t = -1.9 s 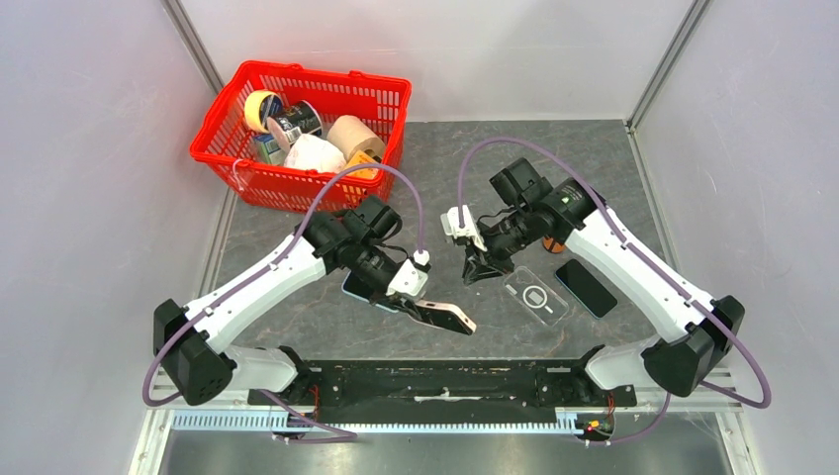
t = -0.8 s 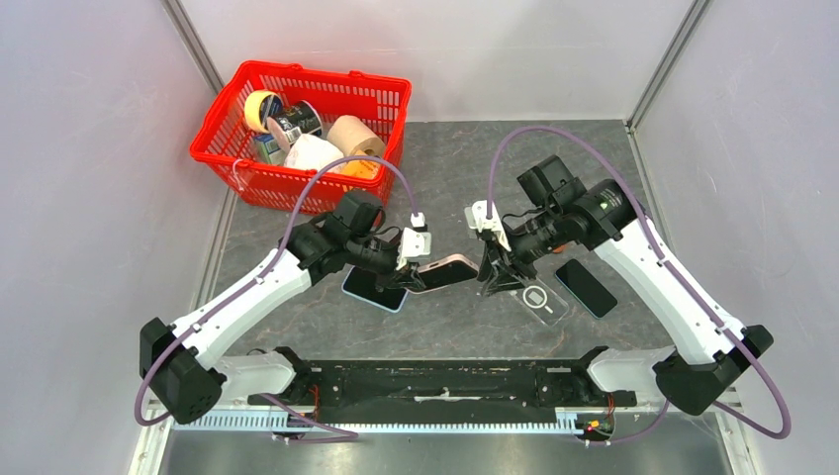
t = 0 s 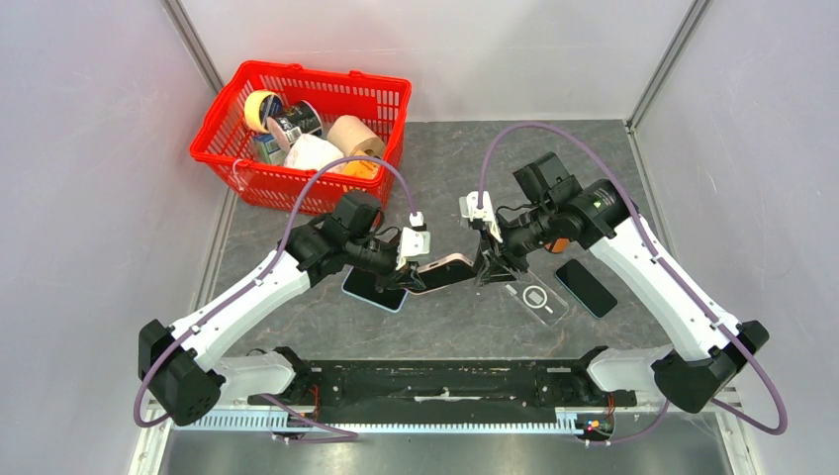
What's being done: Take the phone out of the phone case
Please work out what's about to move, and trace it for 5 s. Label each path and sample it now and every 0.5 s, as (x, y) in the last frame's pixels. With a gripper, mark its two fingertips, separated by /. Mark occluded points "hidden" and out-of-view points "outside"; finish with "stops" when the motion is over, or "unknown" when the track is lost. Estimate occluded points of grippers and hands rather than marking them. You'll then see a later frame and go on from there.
robot's left gripper: (426, 281)/(425, 284) (425, 282)/(425, 285) (423, 285)/(422, 288) (424, 285)/(424, 288) (427, 281)/(427, 283) (425, 272)/(426, 274) (421, 272)/(422, 274) (421, 273)/(422, 276) (430, 273)/(430, 275) (431, 270)/(432, 273) (442, 240)/(445, 254)
robot's right gripper: (475, 282)/(473, 269) (474, 280)/(472, 268) (469, 277)/(469, 265) (467, 276)/(467, 265) (466, 266)/(466, 262) (465, 260)/(465, 257) (461, 263)/(460, 256) (459, 266)/(458, 255) (456, 273)/(456, 262) (457, 268)/(457, 268) (464, 276)/(464, 275)

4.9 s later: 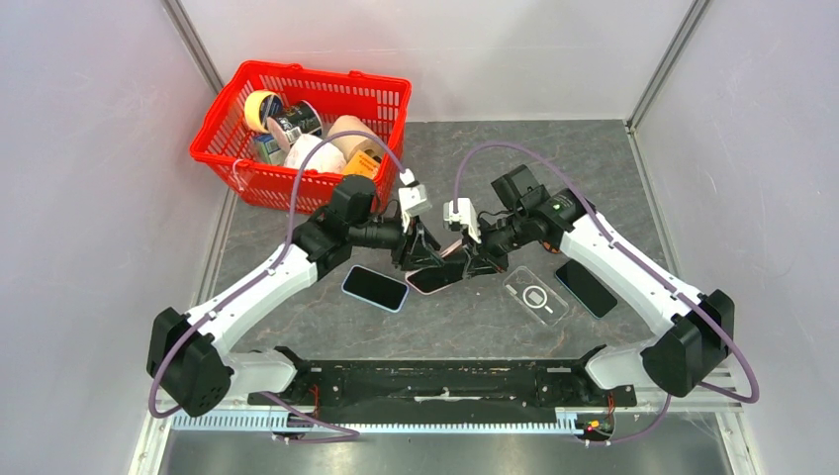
pink phone case: (438, 268) (439, 277) (438, 279) (438, 281) (438, 282) (442, 281) (444, 271) (436, 253) (454, 250) (473, 249) (482, 248)
black phone: (439, 272) (440, 281) (439, 283) (439, 283) (440, 283) (444, 282) (452, 277) (473, 268) (485, 264) (497, 260) (495, 261)
robot's left gripper: (440, 246)/(444, 259) (446, 219)/(452, 231) (451, 229)/(455, 242) (455, 241)/(458, 254) (458, 244)/(461, 255) (463, 255)/(465, 260) (463, 242)/(463, 242) (442, 227)/(442, 227) (475, 211)/(475, 211) (491, 219)/(496, 219) (471, 215)/(490, 219)
robot's right gripper: (464, 275)/(464, 274) (464, 284)/(464, 282) (462, 286)/(462, 285) (462, 286)/(462, 285) (463, 286)/(463, 285) (468, 285)/(468, 284) (474, 281)/(474, 280) (495, 275)/(495, 273) (516, 262)/(516, 261) (521, 265)/(522, 264) (519, 272)/(519, 271)

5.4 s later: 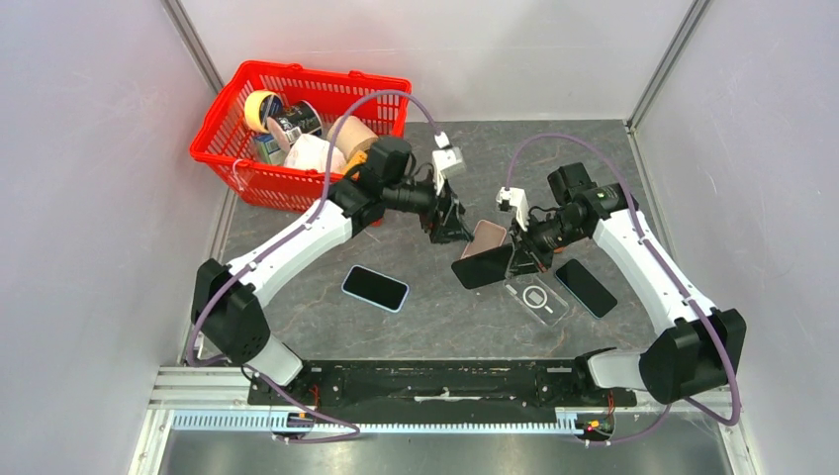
black phone: (484, 266) (481, 262) (472, 258) (452, 232) stops
robot's left gripper: (466, 212)/(474, 236) (478, 258)/(479, 275) (475, 261)/(475, 261) (453, 238)/(453, 238) (450, 233)/(450, 233) (443, 231)/(451, 232) (428, 228)/(444, 232) (403, 214)/(420, 228) (341, 246)/(364, 278) (291, 269)/(317, 297) (264, 282)/(294, 300)
robot's right gripper: (507, 274)/(507, 273) (499, 271)/(499, 270) (497, 277)/(503, 255) (502, 273)/(516, 242) (503, 279)/(517, 249) (503, 278)/(518, 248) (509, 273)/(530, 245) (488, 288)/(504, 260) (432, 299)/(442, 267) (383, 294)/(396, 266) (375, 304)/(390, 278)

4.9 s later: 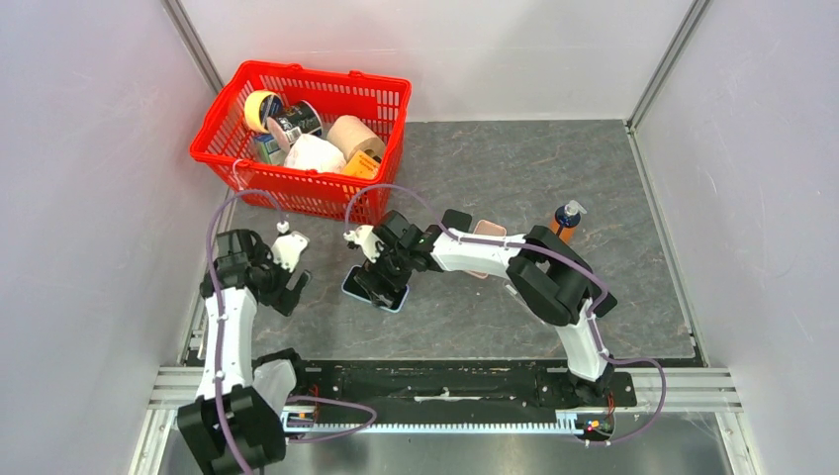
phone in light blue case: (375, 289) (375, 289) (375, 289) (375, 289) (394, 286) (401, 273) (402, 258) stops
robot's left gripper: (265, 282)/(295, 301) (264, 272)/(294, 288) (267, 271)/(297, 287) (270, 269)/(300, 285) (283, 263)/(312, 277) (309, 231)/(332, 242) (361, 230)/(376, 236) (382, 232)/(391, 234) (394, 237)/(394, 237) (393, 234)/(393, 234) (384, 231)/(384, 231)
robot's right gripper: (376, 303)/(391, 277) (369, 304)/(384, 276) (371, 305)/(384, 275) (374, 301)/(384, 275) (394, 303)/(404, 276) (399, 280)/(408, 250) (402, 262)/(412, 230) (404, 260)/(414, 227) (405, 259)/(415, 226) (405, 256)/(416, 223) (423, 241)/(440, 203)

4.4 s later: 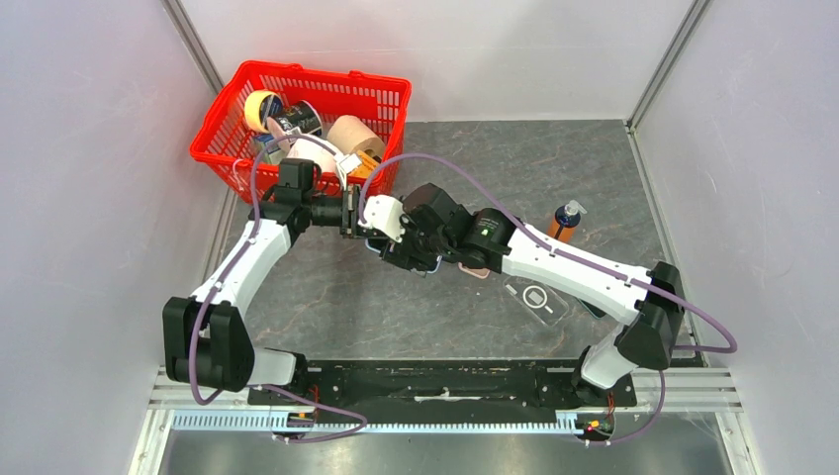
phone in light blue case: (404, 253) (402, 254) (399, 254) (403, 258) (411, 259) (417, 259) (426, 256) (435, 251) (436, 248) (437, 244) (434, 242)
robot's left gripper: (393, 235)/(394, 235) (385, 230)/(385, 230) (379, 242)/(380, 243) (396, 253)/(396, 254) (398, 240)/(400, 257) (407, 232)/(409, 239) (417, 234)/(417, 236) (425, 233)/(425, 233) (427, 230)/(428, 228) (427, 227)/(428, 226) (411, 238)/(413, 251)
robot's right gripper: (405, 257)/(416, 224) (419, 243)/(437, 205) (431, 265)/(439, 228) (425, 281)/(425, 257) (429, 277)/(429, 274) (435, 276)/(435, 273) (444, 270)/(444, 267) (456, 264)/(456, 261) (459, 261)/(460, 258) stops

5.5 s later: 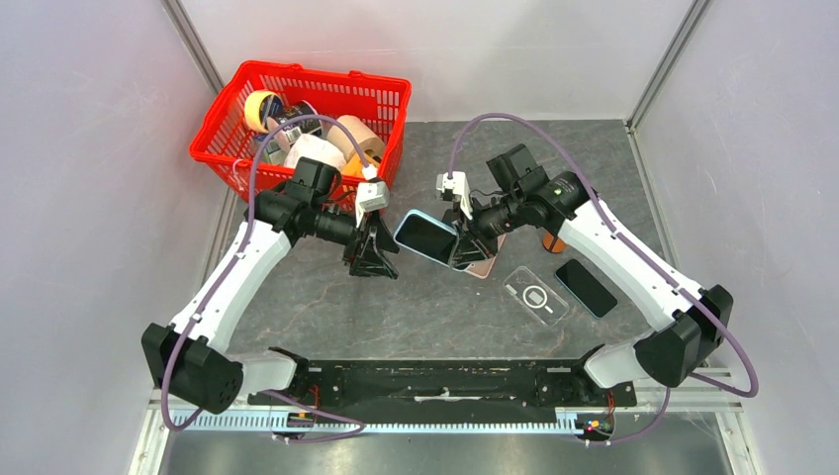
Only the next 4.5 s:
phone in light blue case: (431, 240) (431, 244) (435, 256) (444, 271) (452, 279) (454, 280) (455, 283) (454, 284) (449, 284) (435, 276)
robot's left gripper: (399, 251)/(398, 274) (409, 248)/(408, 257) (411, 268)/(410, 270) (413, 290)/(412, 293) (413, 285)/(412, 288) (419, 285)/(418, 288) (416, 282)/(415, 285) (418, 283)/(416, 287) (416, 266)/(412, 290) (402, 251)/(398, 283)
robot's right gripper: (450, 260)/(450, 258) (447, 265)/(447, 262) (451, 274)/(451, 271) (462, 298)/(461, 295) (465, 298)/(465, 296) (471, 298)/(471, 296) (468, 304)/(468, 302) (470, 306)/(470, 304) (466, 304)/(465, 302) (453, 295)/(453, 293)

